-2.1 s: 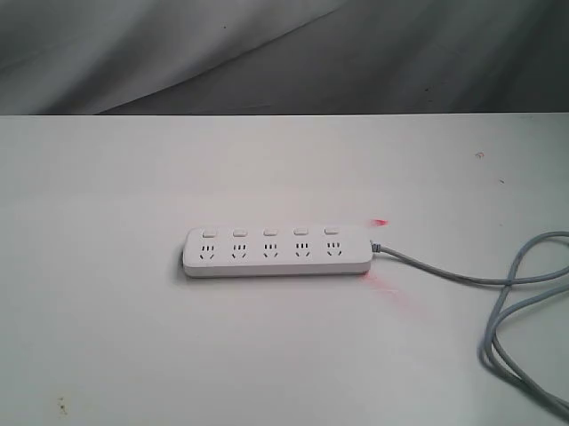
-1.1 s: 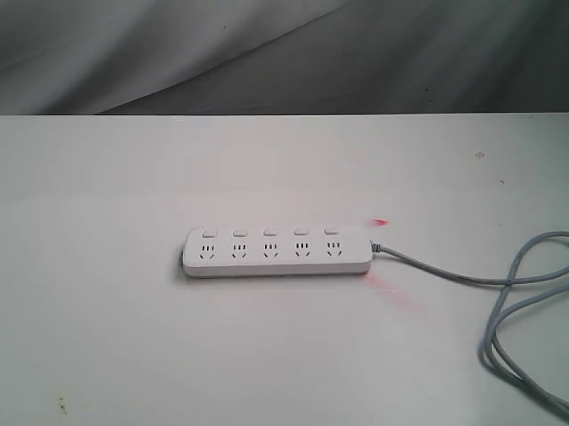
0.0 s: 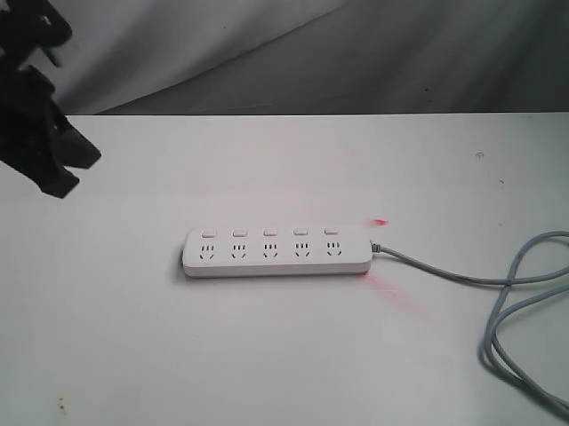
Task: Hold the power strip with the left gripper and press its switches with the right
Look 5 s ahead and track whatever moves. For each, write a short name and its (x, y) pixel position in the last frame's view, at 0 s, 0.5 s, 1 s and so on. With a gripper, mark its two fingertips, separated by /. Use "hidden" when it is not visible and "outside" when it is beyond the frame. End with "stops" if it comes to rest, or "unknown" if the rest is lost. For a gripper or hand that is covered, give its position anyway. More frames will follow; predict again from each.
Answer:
left gripper: (100, 154)/(99, 157) (128, 180)/(127, 184) (164, 165)/(172, 208) (196, 209)/(203, 257) (198, 191)/(202, 248) (190, 206)/(195, 265) (194, 227)/(196, 284) (196, 228)/(199, 284) (194, 231)/(199, 277) stops

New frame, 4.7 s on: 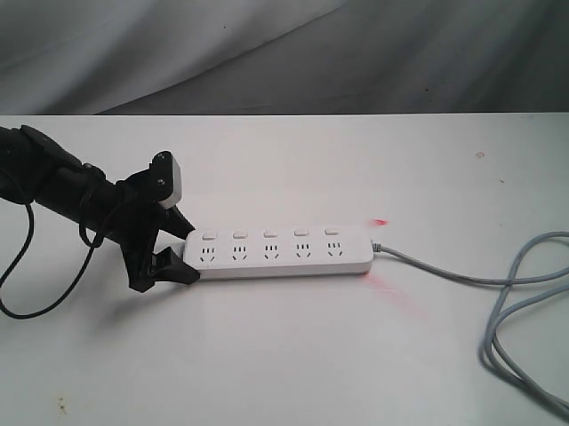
right gripper: outside outside outside outside outside (343, 156)/(344, 151) (265, 169)/(265, 164) (227, 188)/(226, 184) (196, 208)/(195, 203) (197, 222)/(196, 218) (202, 229)/(200, 225)

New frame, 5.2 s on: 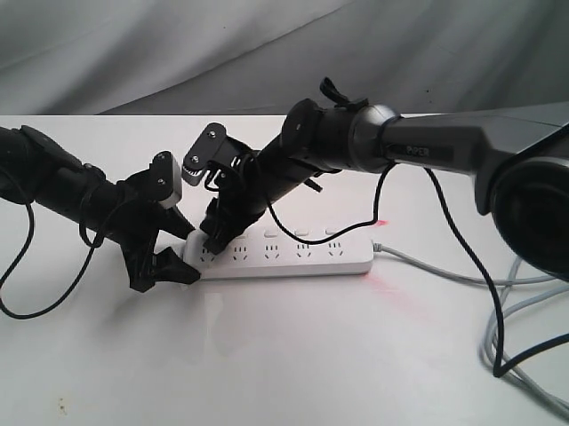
right gripper: (204, 232)/(202, 227) (203, 232)/(201, 228) (203, 233)/(201, 229) (203, 234)/(201, 230) (204, 217)/(202, 213) (228, 215)/(226, 210) (231, 229)/(229, 225) (236, 230)/(235, 225) (233, 230)/(231, 225) (229, 232)/(227, 228) (229, 233)/(227, 229)

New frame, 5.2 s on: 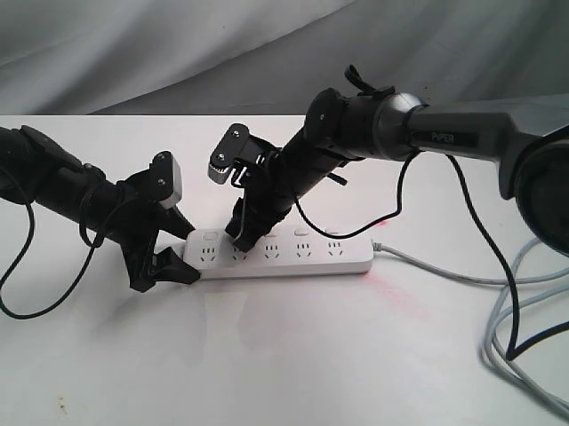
right gripper: (229, 233)/(228, 229) (233, 228)/(231, 223) (251, 224)/(249, 219) (264, 220)/(262, 215) (266, 223)/(264, 219) (266, 230)/(265, 225) (266, 230)/(264, 226) (261, 230)/(259, 225) (271, 213)/(269, 208) (283, 213)/(281, 209) (293, 220)/(291, 215)

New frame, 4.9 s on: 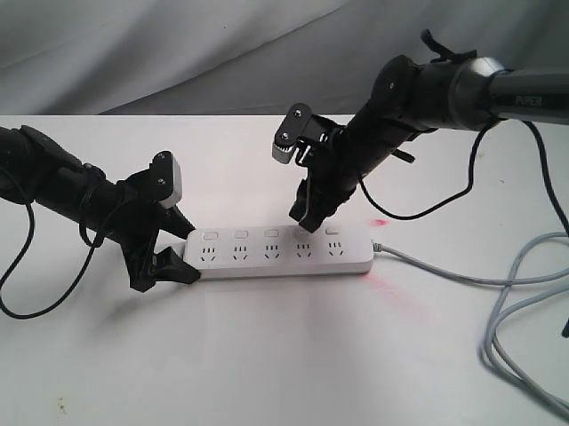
right gripper: (293, 217)/(291, 213) (294, 225)/(293, 221) (295, 227)/(293, 223) (296, 223)/(295, 219) (303, 214)/(301, 209) (321, 218)/(319, 213) (325, 222)/(324, 218) (325, 226)/(323, 221) (324, 204)/(322, 200) (332, 163)/(331, 158) (356, 170)/(354, 166)

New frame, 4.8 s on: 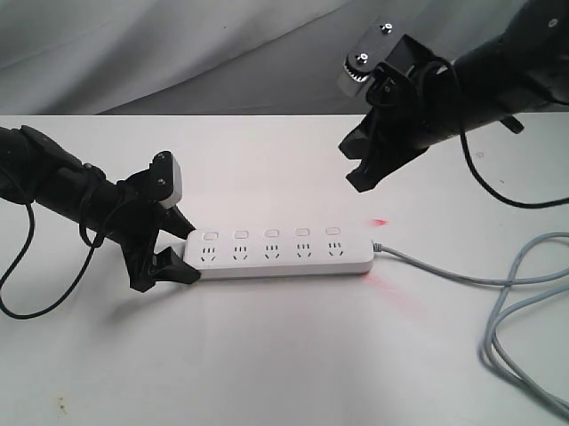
right gripper: (341, 150)/(340, 146) (378, 201)/(377, 196) outside outside outside outside outside outside outside outside outside

